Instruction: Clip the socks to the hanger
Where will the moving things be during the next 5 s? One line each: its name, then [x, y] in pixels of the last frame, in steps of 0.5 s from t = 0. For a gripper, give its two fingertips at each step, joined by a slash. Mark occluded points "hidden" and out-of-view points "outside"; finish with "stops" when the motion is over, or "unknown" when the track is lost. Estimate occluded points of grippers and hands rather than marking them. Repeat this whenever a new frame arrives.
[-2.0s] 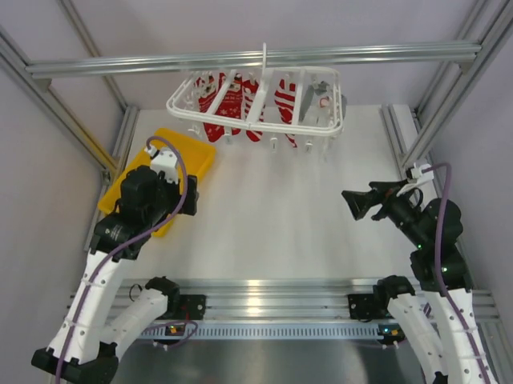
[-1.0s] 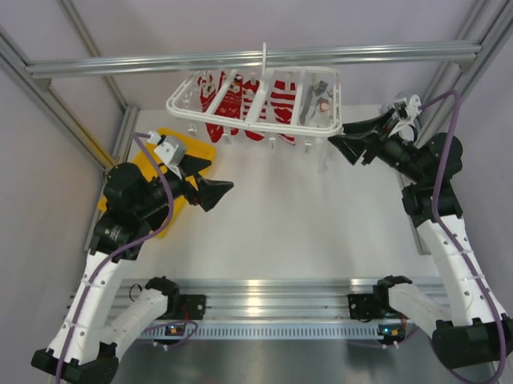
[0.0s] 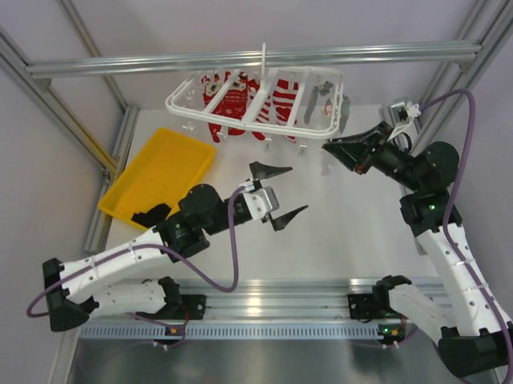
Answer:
robot's left gripper: [292, 169]/[307, 204] [314, 157]/[328, 181] [312, 148]/[325, 165] [311, 147]/[319, 156] [313, 153]/[320, 162] [316, 156]/[319, 160] [308, 157]/[312, 162] [302, 155]/[306, 159] [303, 157]/[307, 161] [303, 165]/[307, 169] [301, 163]/[303, 166]
robot's right gripper: [325, 144]/[327, 142] [326, 145]/[328, 144] [324, 149]/[326, 147] [319, 150]/[320, 147] [315, 155]/[316, 151] [315, 157]/[316, 151] [315, 156]/[323, 143] [319, 147]/[329, 144] [315, 151]/[324, 149] [316, 156]/[326, 145] [313, 163]/[318, 144]

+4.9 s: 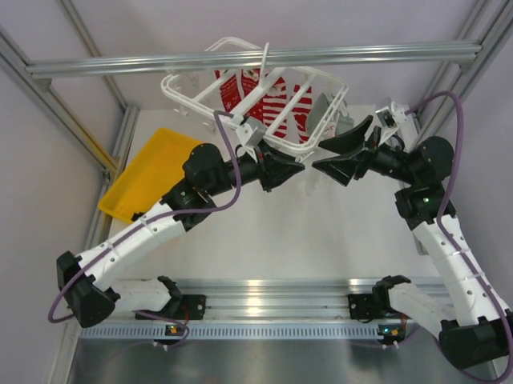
white clip hanger: [258, 93] [266, 86] [260, 91] [252, 97] [256, 96] [254, 96] [250, 94] [263, 94] [273, 93] [284, 91] [282, 91]
robot's left gripper: [301, 161]/[303, 164] [306, 174]/[306, 174] [300, 166]/[305, 176] [301, 164]/[314, 182] [300, 149]/[316, 167] [308, 152]/[314, 158] [308, 153]/[311, 156] [310, 157]/[312, 160] [310, 157]/[312, 160] [300, 152]/[310, 167] [297, 156]/[309, 177]
robot's right gripper: [313, 161]/[319, 143] [310, 164]/[313, 143] [310, 157]/[312, 144] [309, 148]/[310, 145] [305, 153]/[306, 151] [306, 154]/[308, 151] [309, 159]/[314, 144] [311, 154]/[313, 140] [313, 148]/[313, 143] [313, 149]/[313, 148] [312, 152]/[312, 151]

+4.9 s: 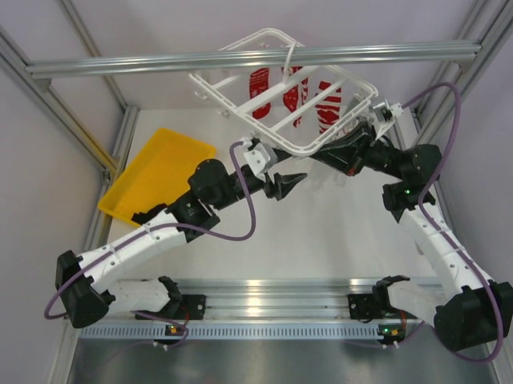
white clip hanger: [284, 90] [271, 94] [272, 94] [267, 93] [262, 93] [262, 93] [262, 92] [257, 91] [255, 90] stops
black sock: [152, 217] [152, 217] [152, 217] [152, 217] [152, 217] [152, 217] hidden [152, 217] [152, 217] [152, 217] [149, 198]
robot's left gripper: [294, 154]/[307, 174] [299, 154]/[312, 175] [286, 169]/[298, 191] [290, 177]/[300, 198] [306, 157]/[317, 176] [304, 158]/[314, 174] [210, 150]/[226, 157] [160, 183]/[179, 188] [139, 201]/[156, 207] [153, 214]/[159, 217] [150, 195]/[150, 195]

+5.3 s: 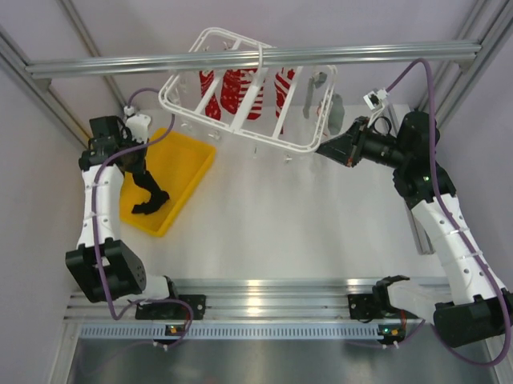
white clip hanger: [252, 90] [250, 90] [253, 89] [259, 85] [264, 80] [246, 88] stops
black sock: [147, 182] [145, 178] [144, 175] [155, 182] [166, 190] [172, 189] [172, 189] [170, 192] [167, 192] [177, 188] [215, 199]
robot's left gripper: [143, 165]/[143, 165] [140, 159]/[140, 159] [126, 150]/[126, 150] [141, 159]/[141, 159] [173, 165]/[173, 165] [171, 160]/[182, 162] [177, 170]/[188, 172] [181, 175]/[184, 175] [167, 178]/[167, 178] [170, 167]/[170, 167] [217, 185]/[217, 185]

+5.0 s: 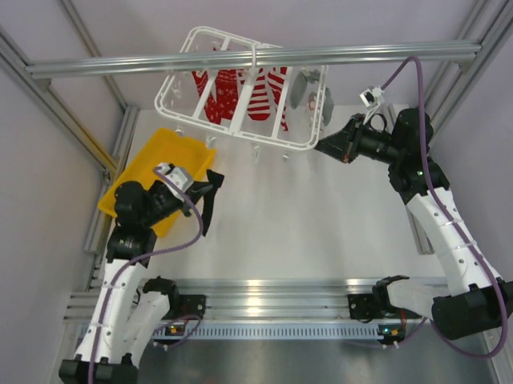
black sock: [211, 198] [268, 202] [286, 192] [291, 178] [292, 175] [295, 180] [297, 177] [298, 172] [303, 175] [305, 173] [314, 168]
robot's left gripper: [212, 184]/[212, 184] [274, 193]/[274, 193] [290, 175]/[290, 175] [289, 163]/[289, 163] [293, 159]/[293, 159] [298, 159]/[298, 159] [301, 156]/[301, 156] [299, 150]/[304, 158] [269, 164]/[278, 175] [260, 161]/[273, 174] [274, 141]/[289, 159]
robot's right gripper: [314, 144]/[315, 144] [314, 143]/[315, 143] [315, 146]/[316, 146] [316, 147]/[316, 147] [316, 147]/[316, 147] [316, 148]/[316, 147] [313, 149]/[318, 146] [312, 150]/[320, 145] [318, 151]/[325, 145] [320, 160]/[327, 153] [317, 163]/[324, 150]

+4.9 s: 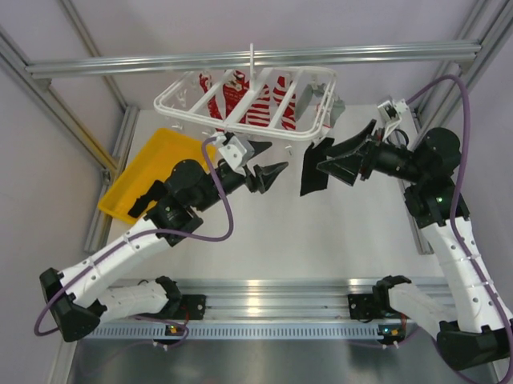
white clip hanger: [249, 97] [247, 96] [248, 96] [247, 96] [247, 96] [250, 95] [246, 94] [247, 92] [253, 87] [244, 90] [243, 90]
black sock: [316, 167] [308, 169] [316, 165] [309, 170] [308, 174] [310, 170] [319, 163] [308, 171] [310, 167] [308, 171] [307, 162]
robot's left gripper: [272, 144]/[288, 162] [282, 138]/[296, 156] [289, 142]/[292, 146] [290, 146]/[293, 150] [290, 153]/[293, 157] [289, 153]/[292, 157] [275, 157]/[286, 174] [203, 174]/[217, 186] [152, 195]/[160, 199] [137, 202]/[149, 207] [139, 203]/[141, 204]
robot's right gripper: [318, 164]/[324, 151] [311, 163]/[318, 149] [307, 153]/[317, 140] [298, 152]/[309, 137] [286, 154]/[296, 142] [290, 146]/[291, 145] [290, 147]/[291, 147] [293, 147]/[294, 147] [291, 150]/[292, 150] [293, 148]/[294, 147] [296, 146]/[297, 145]

